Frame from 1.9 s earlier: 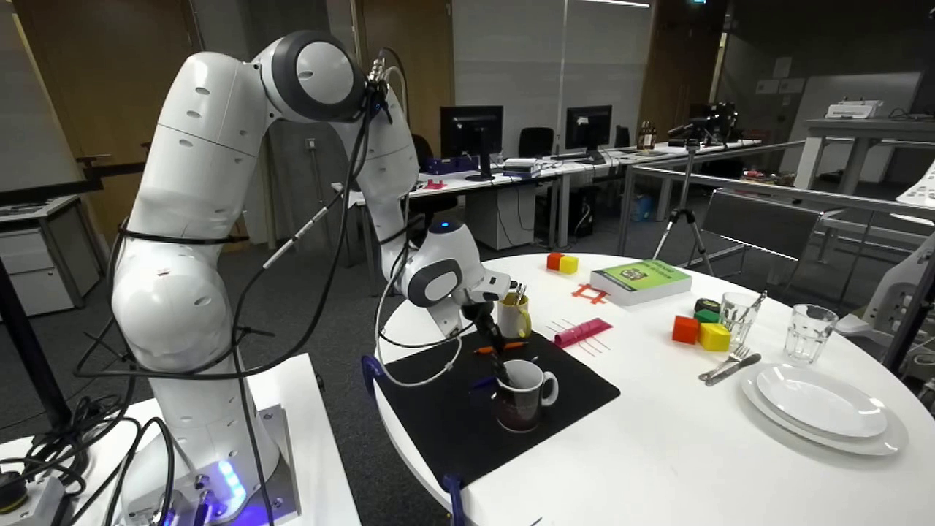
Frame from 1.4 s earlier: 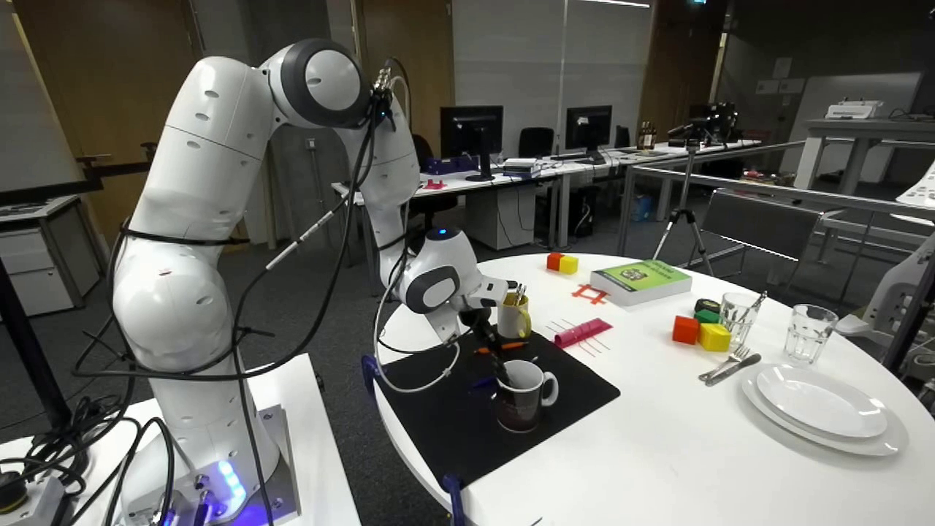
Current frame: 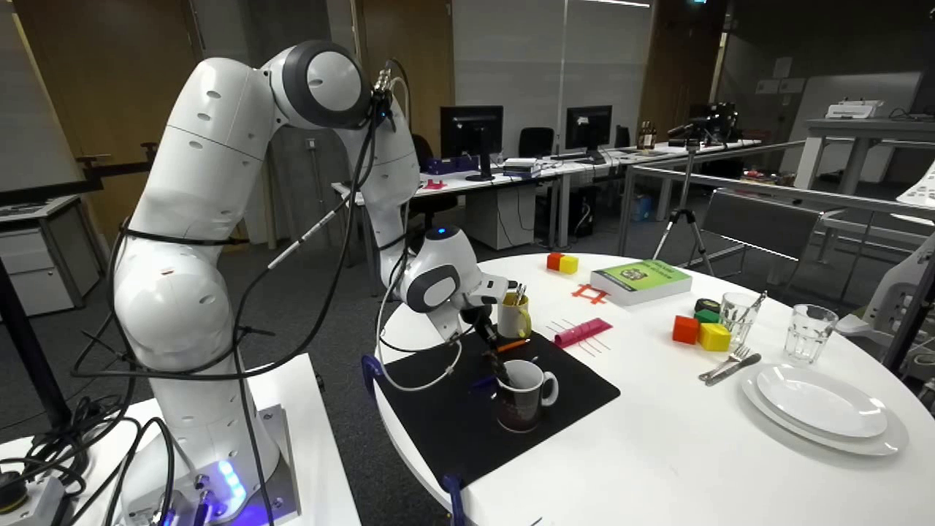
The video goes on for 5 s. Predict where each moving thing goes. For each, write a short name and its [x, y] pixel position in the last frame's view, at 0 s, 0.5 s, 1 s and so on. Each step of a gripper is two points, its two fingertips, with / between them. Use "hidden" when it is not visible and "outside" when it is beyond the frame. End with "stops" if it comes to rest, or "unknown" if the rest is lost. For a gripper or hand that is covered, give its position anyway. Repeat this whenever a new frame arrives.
orange pen: [505, 346] [505, 346] [505, 346] [501, 339] [495, 317] [493, 293] [493, 266] [499, 257] [507, 254] [508, 259] [506, 267]
gripper: [494, 350]/[491, 347] [495, 353]/[490, 347] [493, 350]/[492, 349] [484, 341]/[483, 340] [482, 317]/[481, 316] [481, 292]/[480, 291] [476, 267]/[475, 265] [485, 239]/[484, 238] [498, 244]/[497, 243] [498, 253]/[498, 252] [495, 259]/[495, 258]

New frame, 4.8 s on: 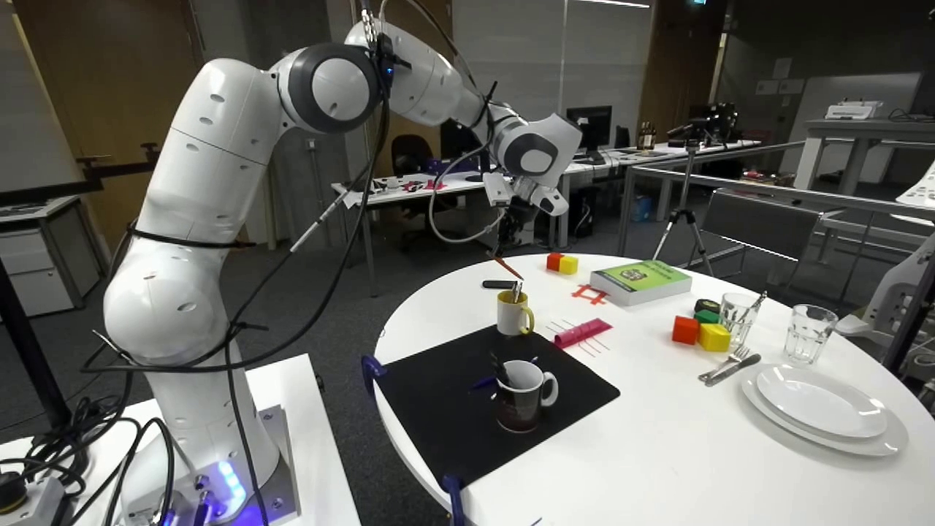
orange pen: [507, 266] [504, 268] [501, 272] [501, 277] [503, 283] [503, 289] [504, 292] [507, 303] stops
gripper: [497, 257]/[497, 256] [493, 259]/[493, 258] [495, 260]/[494, 259] [497, 267]/[497, 266] [497, 273]/[497, 272] [498, 279]/[498, 278] [498, 281]/[498, 280] [499, 285]/[500, 274] [506, 283]/[504, 264] [517, 275]/[508, 253] [527, 288]/[509, 266]

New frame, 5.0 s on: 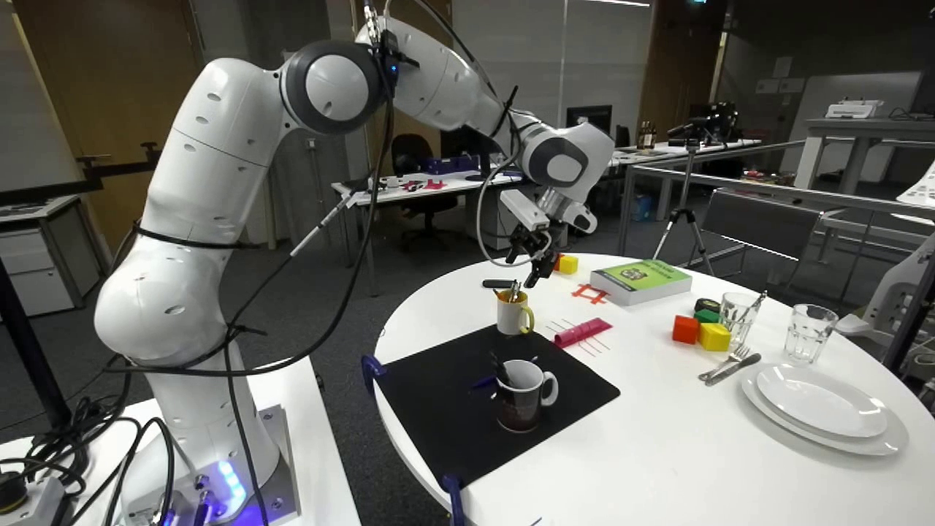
gripper: [527, 288]/[509, 266] [518, 310]/[499, 286] [496, 332]/[477, 308] [496, 344]/[477, 320] [494, 345]/[476, 321] [495, 349]/[477, 325] [501, 357]/[483, 332] [505, 370]/[487, 345] [507, 371]/[488, 346] [503, 372]/[484, 348] [496, 380]/[478, 356]

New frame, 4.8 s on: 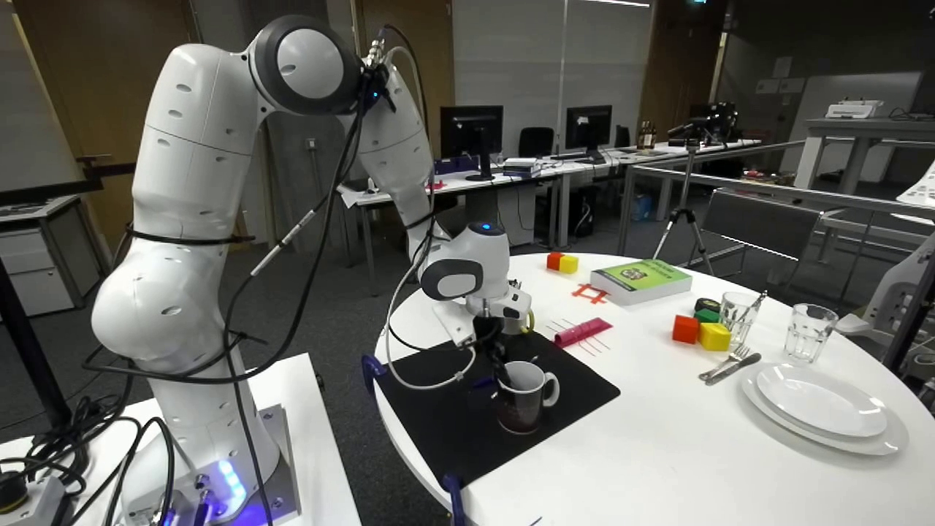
blue pen: [491, 380] [491, 379] [491, 377] [491, 369] [499, 358] [501, 344] [496, 331] [494, 313] [492, 295] [491, 276] [497, 254]
gripper: [497, 378]/[479, 354] [495, 382]/[477, 359] [492, 380]/[481, 366] [488, 370]/[486, 367] [498, 366]/[495, 363] [497, 353]/[494, 351] [493, 337]/[490, 335] [491, 321]/[488, 320] [488, 307]/[485, 305] [489, 283]/[486, 282] [499, 257]/[496, 256]

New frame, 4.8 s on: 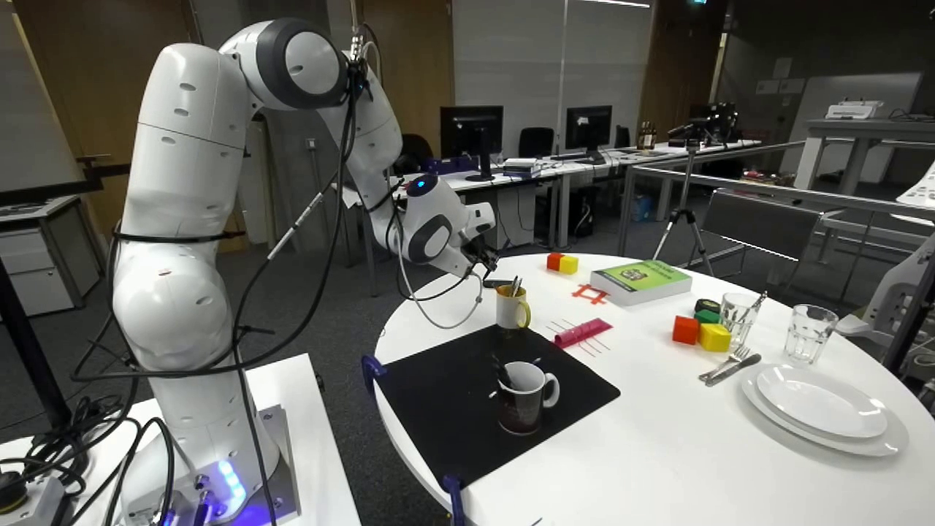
blue pen: [492, 262] [505, 245] [524, 260] [531, 281] [532, 286] [531, 279] [526, 276] [524, 278] [520, 286] [517, 294] [516, 300]
gripper: [494, 267]/[490, 266] [511, 243]/[508, 242] [529, 256]/[526, 255] [531, 286]/[528, 285] [531, 291]/[528, 290] [532, 284]/[528, 283] [525, 280]/[521, 279] [524, 282]/[520, 281] [520, 290]/[516, 289] [523, 293]/[510, 289] [529, 290]/[503, 281]

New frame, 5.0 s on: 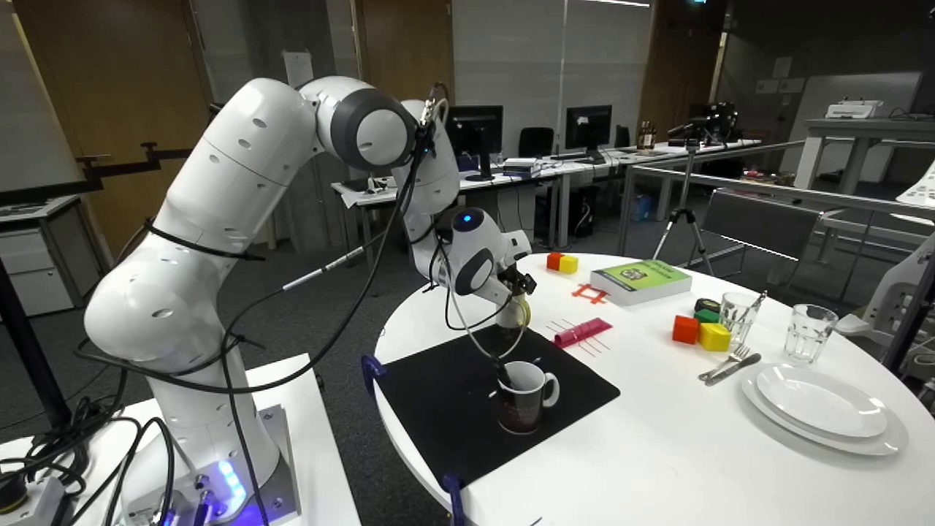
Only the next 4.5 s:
gripper: [529, 290]/[503, 281] [528, 289]/[502, 279] [520, 274]/[495, 263] [524, 259]/[499, 248] [518, 257]/[495, 246] [524, 269]/[502, 257] [511, 294]/[488, 288] [490, 291]/[468, 284] [490, 273]/[467, 261] [488, 245]/[464, 233]

